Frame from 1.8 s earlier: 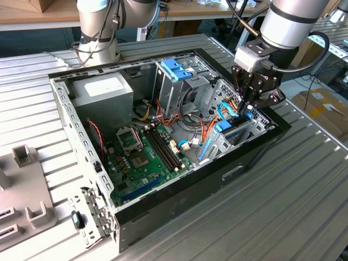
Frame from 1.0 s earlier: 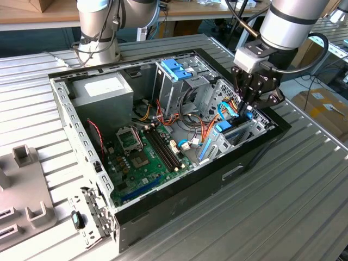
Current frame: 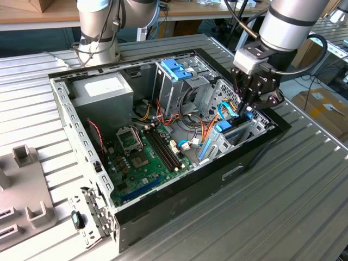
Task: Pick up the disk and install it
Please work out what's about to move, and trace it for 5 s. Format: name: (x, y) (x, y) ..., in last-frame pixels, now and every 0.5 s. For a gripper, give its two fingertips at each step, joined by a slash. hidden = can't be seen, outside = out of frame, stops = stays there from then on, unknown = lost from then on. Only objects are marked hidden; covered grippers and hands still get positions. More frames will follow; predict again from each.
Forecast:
gripper: (242, 111)/(244, 113) (242, 111)/(243, 113) (241, 112)/(243, 114) (241, 112)/(243, 114) (241, 113)/(243, 114) (241, 113)/(243, 114) (240, 112)/(244, 115) (241, 110)/(245, 113) (244, 105)/(248, 109) stops

